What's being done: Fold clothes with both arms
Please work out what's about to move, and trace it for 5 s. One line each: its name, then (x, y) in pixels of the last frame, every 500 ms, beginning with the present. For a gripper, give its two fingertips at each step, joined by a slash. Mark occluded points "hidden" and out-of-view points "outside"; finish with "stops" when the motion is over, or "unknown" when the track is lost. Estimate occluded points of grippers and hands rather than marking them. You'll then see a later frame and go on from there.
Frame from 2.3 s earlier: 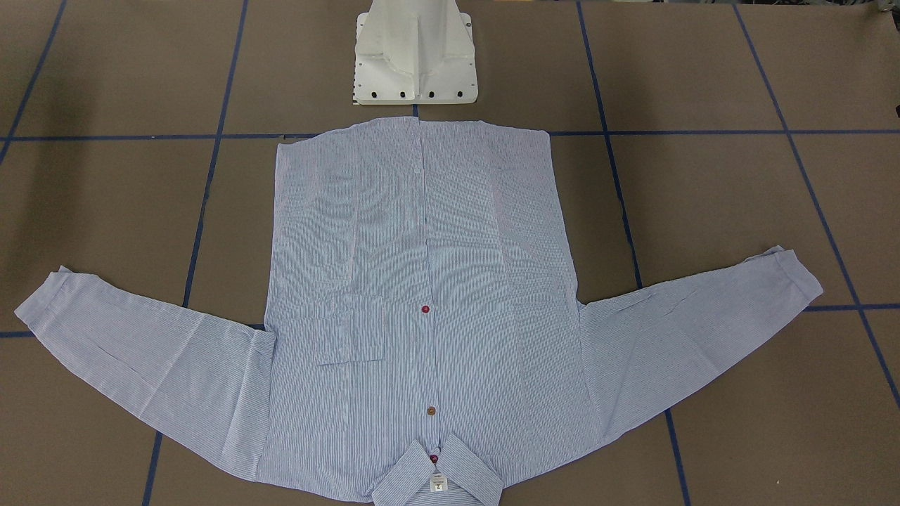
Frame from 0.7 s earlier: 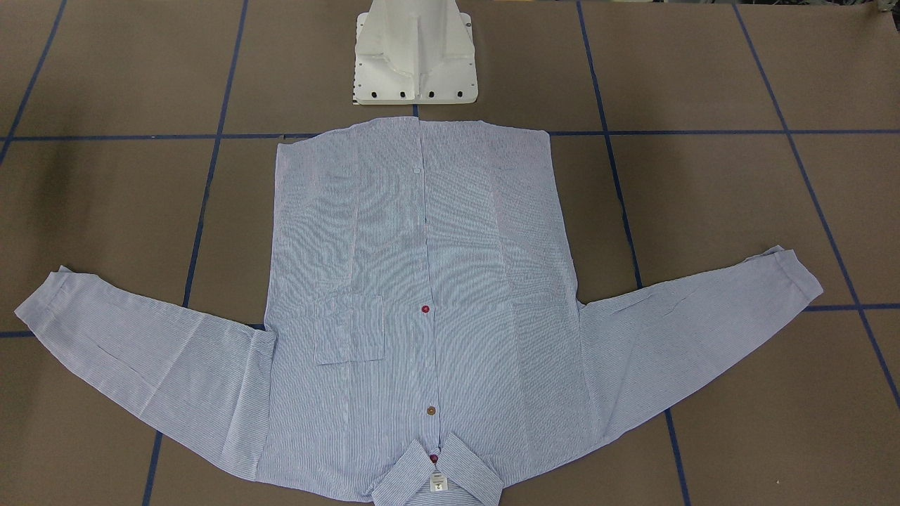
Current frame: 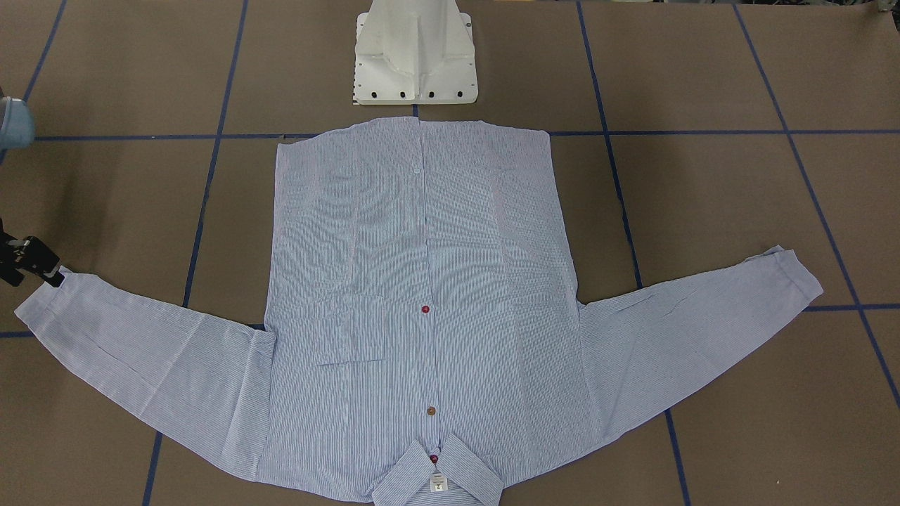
blue striped shirt: (423, 322) (423, 322) (423, 322) (421, 322) (426, 322) (436, 322) (446, 322) (458, 317) (470, 313) stops
robot's right gripper: (60, 283)/(22, 283) (73, 281)/(40, 279) (76, 278)/(45, 276) (71, 280)/(51, 279) (69, 281)/(68, 281) (101, 298)/(99, 298) (196, 319)/(194, 318) (342, 321)/(340, 321) (436, 317)/(434, 316) (470, 308)/(468, 307) (508, 310)/(489, 308)

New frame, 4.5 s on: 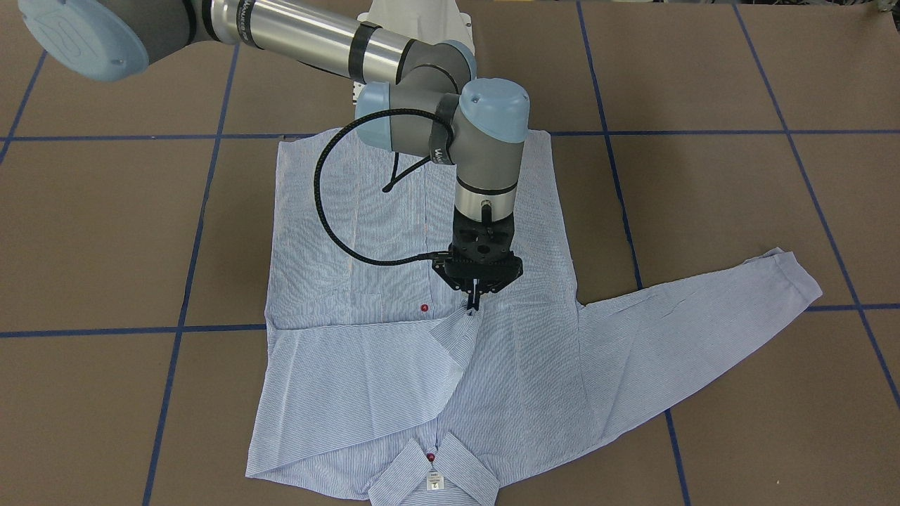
robot's left gripper: outside outside outside outside outside outside/(870, 202) (899, 225)/(846, 217) (868, 241)/(821, 236) (816, 249)/(773, 244) (790, 254)/(753, 251) (783, 257)/(760, 255)
robot's right gripper: (472, 308)/(471, 308) (512, 310)/(490, 308) (547, 307)/(490, 301) (500, 319)/(439, 313) (379, 321)/(313, 324) (200, 288)/(129, 301) (50, 230)/outside (5, 213)/outside stops

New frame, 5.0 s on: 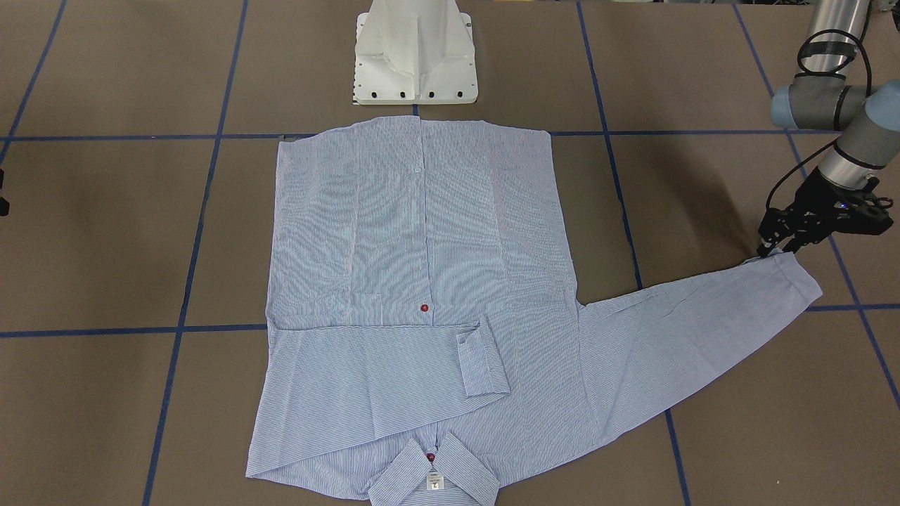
blue striped shirt: (470, 313) (471, 313) (472, 313) (466, 313) (450, 313) (436, 312) (429, 311) stops
robot's left gripper: (783, 257)/(759, 255) (778, 257)/(770, 257) (773, 257)/(772, 257) (761, 257)/(760, 257) (684, 270)/(683, 270) (521, 264)/(520, 264) (420, 278)/(419, 278) (369, 273)/(367, 273) (352, 254)/(331, 257) (374, 206)/(318, 204) (466, 160)/(413, 150)
robot's right gripper: (5, 213)/outside (6, 212)/outside (7, 211)/outside (7, 211)/outside (7, 212)/outside (8, 211)/outside (9, 211)/outside (10, 214)/outside (11, 217)/outside (39, 209)/outside (164, 170)/(105, 176)

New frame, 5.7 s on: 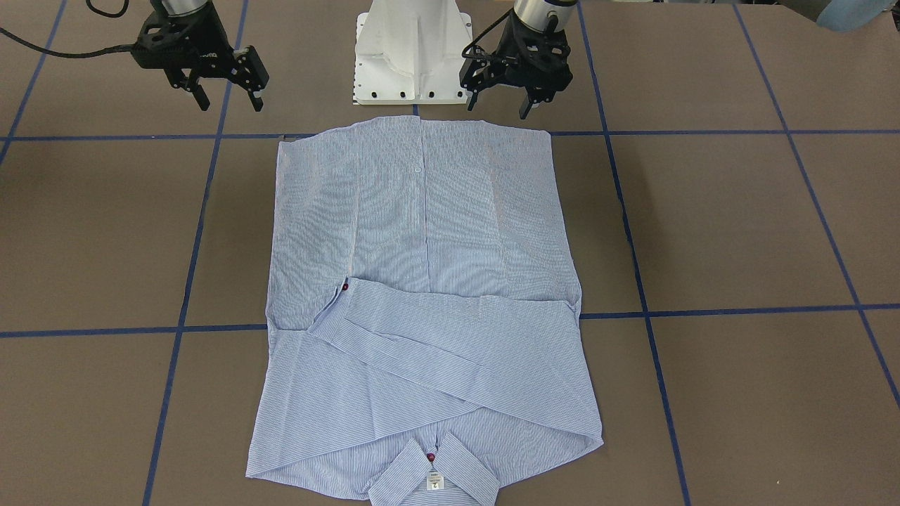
robot's left gripper: (519, 117)/(471, 109) (536, 112)/(492, 108) (556, 125)/(514, 124) (552, 140)/(518, 139) (553, 143)/(525, 142) (556, 144)/(532, 143) (552, 144)/(535, 143) (551, 143)/(534, 142) (550, 141)/(535, 140) stops
robot's right gripper: (259, 110)/(210, 109) (266, 95)/(220, 95) stops

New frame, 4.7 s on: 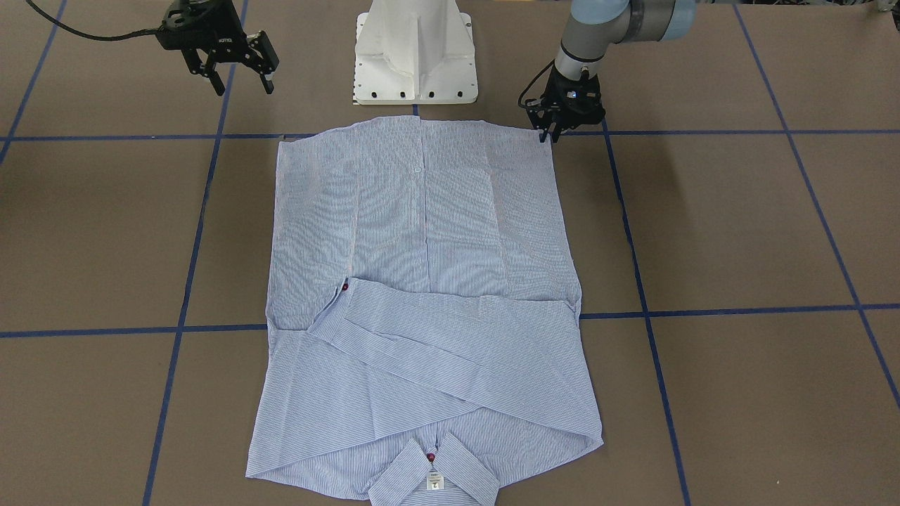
robot's left gripper: (554, 141)/(540, 141) (551, 140)/(541, 140) (548, 138)/(541, 138) (543, 133)/(542, 133) (542, 131)/(542, 131) (541, 128)/(540, 128) (540, 128)/(540, 128) (540, 126)/(540, 126) (542, 121)/(542, 121) stops
robot's right gripper: (270, 94)/(225, 95) (270, 94)/(225, 95) (270, 94)/(225, 95) (271, 96)/(227, 97) (277, 108)/(238, 110) (294, 131)/(271, 133) (288, 145)/(273, 145) (284, 149)/(270, 150) stops

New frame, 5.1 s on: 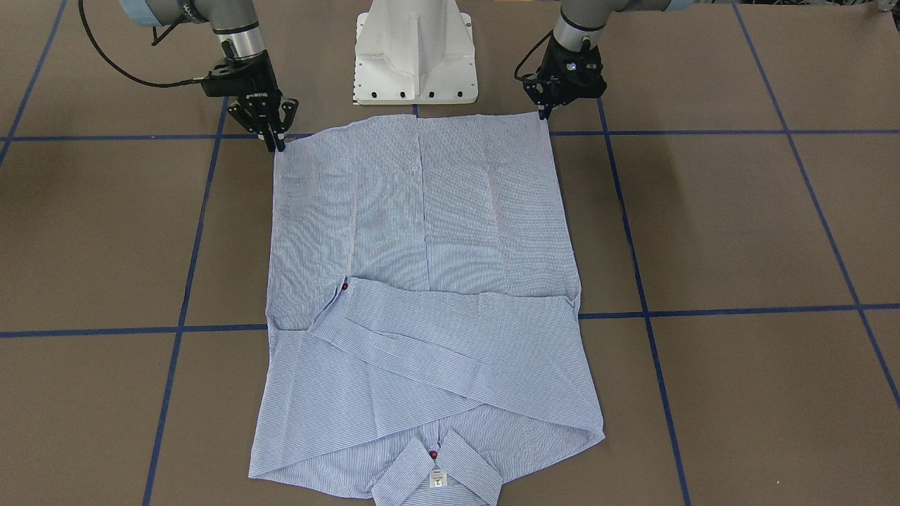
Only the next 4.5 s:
blue striped shirt: (425, 308) (425, 306) (426, 304) (422, 257) (418, 222) (419, 249) (420, 275) (421, 290) stops
robot's left gripper: (543, 118)/(542, 118) (543, 118)/(542, 118) (540, 115)/(540, 115) (530, 74)/(529, 74) (533, 13)/(533, 13) (539, 82)/(538, 82) (569, 183)/(569, 183) (590, 270)/(589, 270) (595, 305)/(594, 305) (587, 303)/(586, 303)
robot's right gripper: (283, 152)/(273, 152) (285, 151)/(279, 151) (283, 148)/(282, 148) (279, 97)/(278, 97) (256, 28)/(255, 28) (279, 94)/(279, 94) (264, 192)/(263, 192) (261, 301)/(261, 301) (264, 329)/(264, 329) (268, 333)/(267, 333)

